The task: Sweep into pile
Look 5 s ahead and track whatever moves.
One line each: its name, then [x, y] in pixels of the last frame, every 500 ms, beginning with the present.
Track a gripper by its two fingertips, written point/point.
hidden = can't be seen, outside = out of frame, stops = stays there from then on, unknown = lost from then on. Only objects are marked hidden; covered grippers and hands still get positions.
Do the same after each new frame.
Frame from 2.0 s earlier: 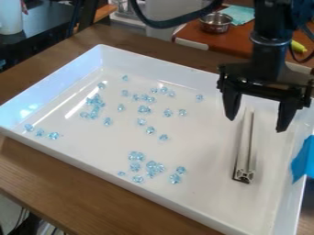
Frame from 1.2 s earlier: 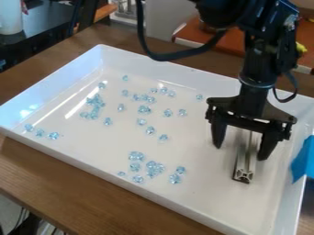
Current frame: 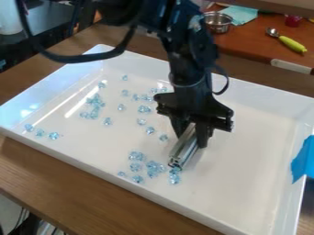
aluminum extrusion bar: [193, 135] [124, 123] [71, 120] [87, 107] [121, 118] [148, 137] [174, 155] [164, 158] [130, 151] [94, 142] [52, 127]
light blue crystal beads: [126, 124] [116, 123] [102, 126] [97, 127] [96, 128] [96, 128] [96, 128] [91, 127] [82, 124] [73, 122] [62, 118]
white plastic tray: [168, 137] [167, 138] [166, 141] [165, 142] [165, 142] [165, 142] [165, 142] [165, 143] stops
black robot gripper: [181, 140]/[202, 148] [113, 127]/[131, 135] [60, 124]/[77, 132] [76, 111]/[93, 119] [110, 123]/[128, 130] [136, 141]/[156, 150] [162, 160]/[185, 169] [153, 163]/[175, 172] [121, 155]/[140, 164] [86, 146]/[103, 155] [42, 130]/[56, 140]

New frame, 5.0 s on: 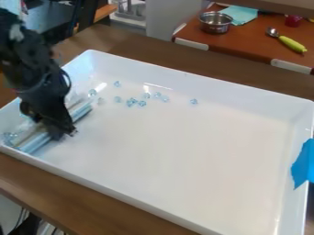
aluminum extrusion bar: [52, 127] [68, 123] [133, 105] [171, 104] [182, 111] [177, 114] [151, 106] [117, 102] [94, 111] [72, 119] [103, 99]
light blue crystal beads: [62, 118] [57, 124] [57, 124] [57, 124] [57, 124] [57, 124] [53, 123] [48, 122] [42, 124] [37, 127] [38, 127]
white plastic tray: [163, 144] [160, 150] stops
black robot gripper: [42, 130]/[56, 140] [57, 127]/[72, 135] [123, 109]/[141, 115] [162, 108]/[181, 114] [174, 117]/[193, 123] [168, 120]/[186, 126] [142, 112]/[160, 117] [108, 107]/[127, 112] [83, 117]/[104, 121] [63, 128]/[85, 129] [95, 109]/[116, 105]

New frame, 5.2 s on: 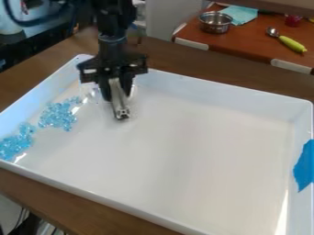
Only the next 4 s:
aluminum extrusion bar: [116, 91] [99, 93] [80, 98] [62, 106] [63, 106] [58, 106] [52, 110] [61, 113] [66, 114]
light blue crystal beads: [38, 127] [40, 123] [38, 123] [30, 128] [29, 128] [26, 128] [24, 127] [28, 124] [31, 123]
white plastic tray: [160, 150] [162, 146] [163, 144] stops
black robot gripper: [108, 101]/[128, 96] [92, 105]/[111, 99] [73, 111]/[92, 105] [54, 118]/[75, 114] [54, 117]/[76, 112] [50, 114]/[70, 113] [43, 113]/[60, 121] [79, 106]/[104, 126] [102, 102]/[130, 129]

